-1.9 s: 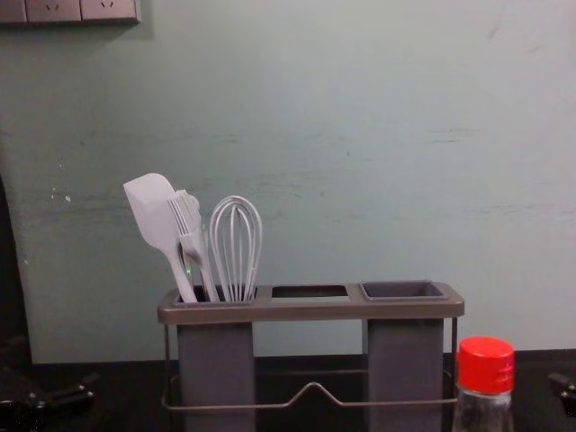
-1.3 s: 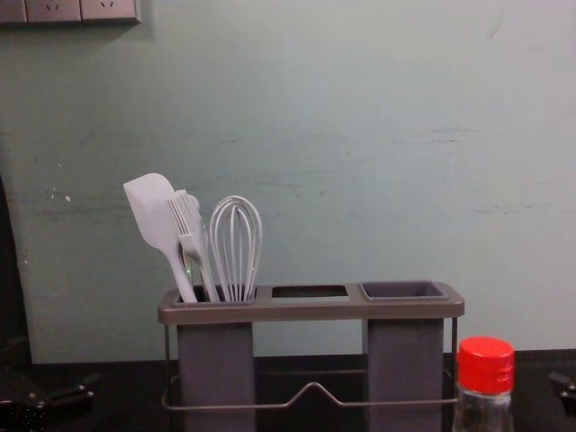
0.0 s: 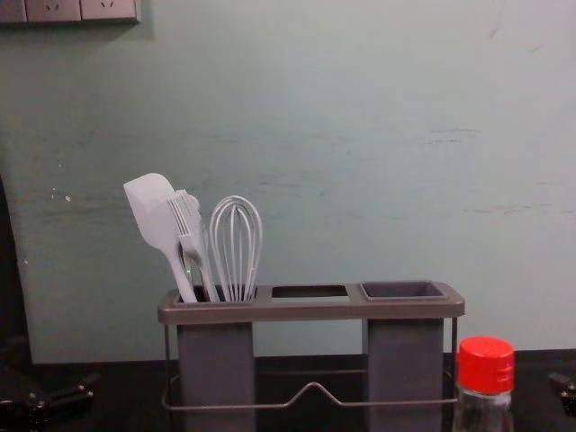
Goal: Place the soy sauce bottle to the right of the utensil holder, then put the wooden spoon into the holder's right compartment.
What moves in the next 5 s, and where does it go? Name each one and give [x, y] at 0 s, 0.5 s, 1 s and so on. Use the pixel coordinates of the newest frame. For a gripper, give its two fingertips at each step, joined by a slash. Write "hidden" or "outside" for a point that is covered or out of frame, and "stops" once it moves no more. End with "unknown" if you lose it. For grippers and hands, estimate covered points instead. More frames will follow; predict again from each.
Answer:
soy sauce bottle with red cap: [482, 430] [482, 430] [482, 430] [482, 430] [482, 430] [482, 430] [482, 430] [482, 430] [484, 430] [485, 430] [494, 416]
robot's right gripper: [558, 385]/outside [573, 353]/outside outside outside outside outside/[525, 370] [454, 406]/[488, 348] [429, 390]/[468, 338] [427, 389]/[465, 338] [434, 375]/[457, 346] [440, 370]/[455, 351]

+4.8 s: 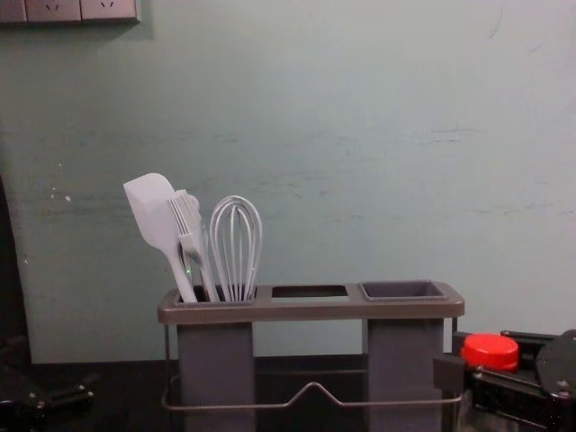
soy sauce bottle with red cap: [486, 430] [505, 393] [524, 354] [552, 314] [574, 303] [567, 333] [544, 351] [523, 365] [515, 368] [512, 372] [510, 374]
robot's right gripper: [440, 370]/[455, 351] [440, 371]/[455, 351] [456, 314]/[471, 297] [521, 182]/[535, 173] [562, 198]/outside [541, 241]/[558, 233] [510, 268]/[528, 260] [491, 284]/[509, 276] [482, 287]/[501, 278] [479, 293]/[498, 284] [475, 294]/[494, 285]

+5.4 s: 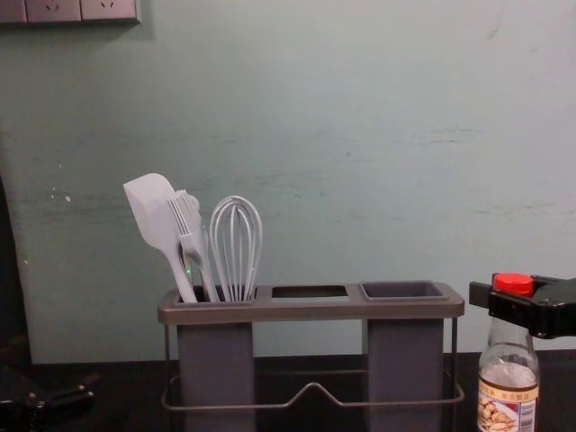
robot's right gripper: [475, 294]/[493, 285] [470, 296]/[497, 284] [461, 301]/[508, 280] [475, 290]/[524, 268] [501, 235]/[549, 215] [489, 271]/[532, 230] outside/[426, 424] outside outside outside outside

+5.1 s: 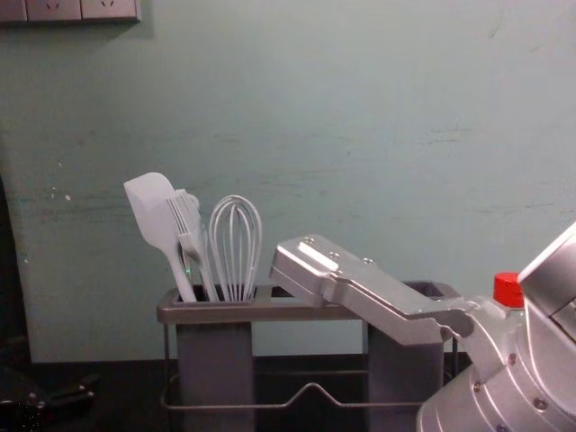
wooden spoon: hidden hidden hidden hidden hidden [412, 425] [432, 281] [411, 177] [403, 165] [388, 158] [378, 172]
robot's right gripper: outside outside outside outside outside [294, 366]/[351, 321] [328, 197]/[388, 168] [338, 100]/[399, 79] [345, 98]/[400, 80] [328, 87]/[382, 69] [319, 109]/[372, 90]

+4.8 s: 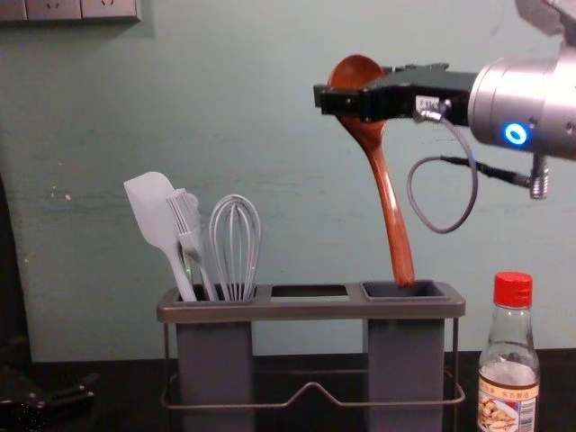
wooden spoon: [376, 161] [381, 187] [386, 213] [382, 238] [384, 262] [387, 273] [393, 292] [393, 296] [389, 297] stops
robot's right gripper: [321, 95]/[374, 77] [324, 129]/[377, 108] [329, 149]/[382, 127] [325, 177]/[376, 154] [325, 205]/[376, 180] [329, 215]/[380, 191] [326, 216]/[384, 188] [325, 216]/[385, 187] [331, 201]/[392, 174] [367, 144]/[434, 122] [462, 178]/[537, 159]

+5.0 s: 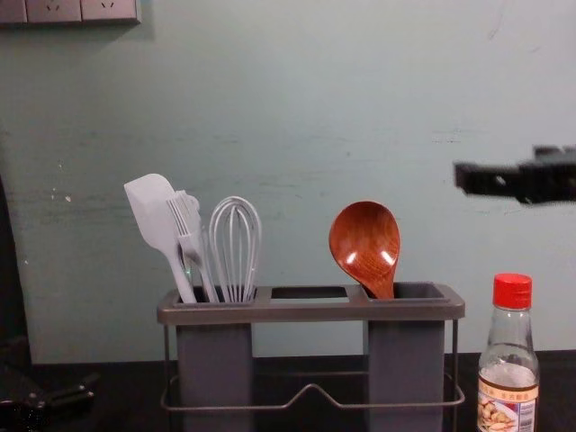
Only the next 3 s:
robot's right gripper: [462, 178]/[537, 159] [521, 281]/outside [521, 362]/outside [505, 397]/outside stops

